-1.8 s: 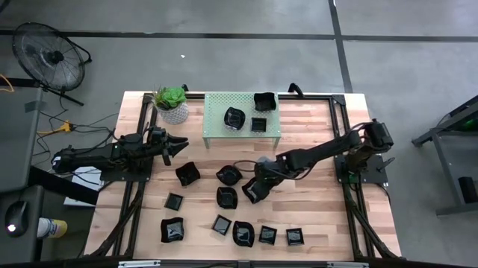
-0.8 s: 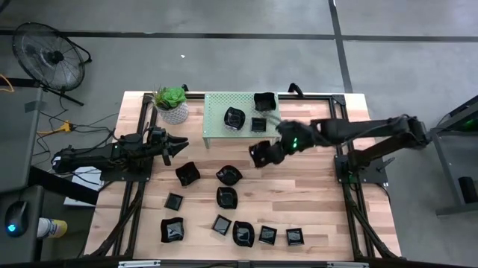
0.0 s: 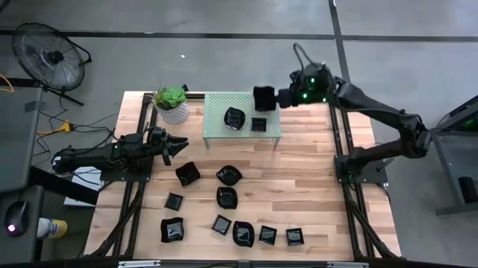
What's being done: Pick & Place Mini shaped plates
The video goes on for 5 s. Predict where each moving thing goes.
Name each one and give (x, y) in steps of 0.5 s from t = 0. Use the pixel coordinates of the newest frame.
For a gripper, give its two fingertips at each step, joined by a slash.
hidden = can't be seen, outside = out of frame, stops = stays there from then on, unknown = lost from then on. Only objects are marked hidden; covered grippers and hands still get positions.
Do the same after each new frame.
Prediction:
robot's right gripper: (270, 98)/(270, 98) (270, 89)/(270, 89) (271, 96)/(271, 96) (274, 97)/(274, 97) (273, 95)/(273, 95) (273, 97)/(273, 97) (272, 98)/(272, 98) (271, 100)/(271, 100) (271, 99)/(272, 99) (270, 99)/(273, 99) (277, 105)/(280, 104)

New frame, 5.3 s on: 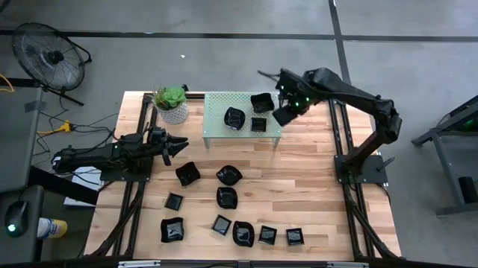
robot's right gripper: (288, 117)/(290, 115) (288, 140)/(291, 137) (283, 171)/(286, 168) (286, 209)/(289, 206) (292, 218)/(295, 216) (299, 225)/(302, 224) (301, 231)/(304, 229) (300, 234)/(305, 232) (298, 236)/(303, 234) stops

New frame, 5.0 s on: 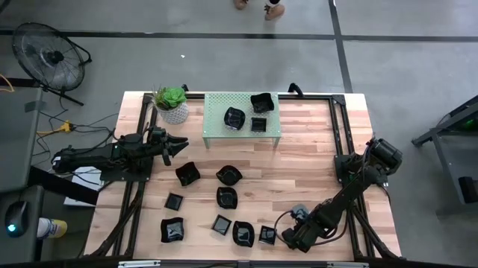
small black square plate: (294, 237) (292, 236) (292, 223) (293, 206) (290, 185) (280, 158) (263, 139) (259, 126) stops
robot's right gripper: (299, 234)/(299, 234) (296, 233)/(297, 233) (299, 226)/(299, 226) (299, 205)/(299, 205) (294, 175)/(294, 175) (285, 153)/(285, 153) (267, 137)/(267, 137) (266, 123)/(266, 123) stops

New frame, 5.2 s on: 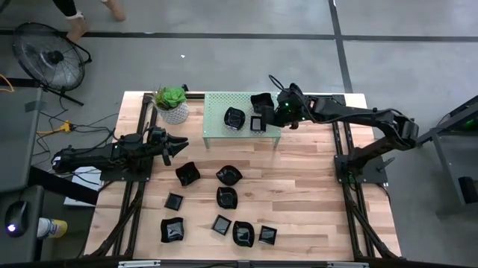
robot's right gripper: (263, 121)/(263, 121) (264, 121)/(264, 121) (264, 121)/(265, 121) (263, 119)/(264, 119) (265, 125)/(266, 125) (271, 159)/(272, 159) (287, 195)/(288, 195) (282, 228)/(283, 225) (278, 231)/(279, 226) (272, 230)/(272, 224) (272, 229)/(272, 224)

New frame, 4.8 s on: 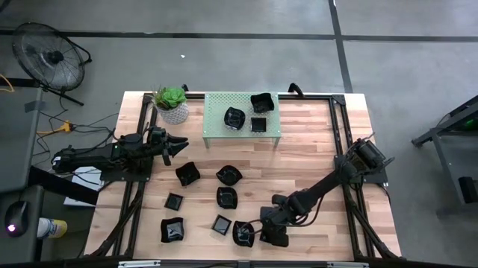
small black square plate: (267, 235) (268, 235) (269, 235) (268, 234) (267, 232) (266, 224) (262, 205) (258, 172) (255, 138) (256, 128) (258, 126)
robot's right gripper: (271, 229)/(272, 224) (272, 230)/(272, 224) (272, 229)/(272, 227) (273, 229)/(273, 229) (269, 227)/(269, 227) (272, 222)/(272, 222) (267, 199)/(267, 199) (261, 167)/(261, 167) (263, 134)/(263, 134) (263, 126)/(263, 126) (265, 127)/(265, 127)

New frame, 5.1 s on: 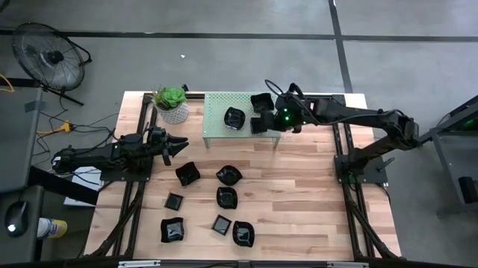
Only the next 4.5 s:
robot's right gripper: (265, 126)/(265, 126) (263, 124)/(263, 124) (263, 123)/(263, 123) (264, 123)/(264, 123) (263, 124)/(263, 124) (263, 123)/(264, 123) (263, 123)/(266, 123) (264, 144)/(268, 143) (273, 168)/(276, 165) (265, 198)/(267, 195)

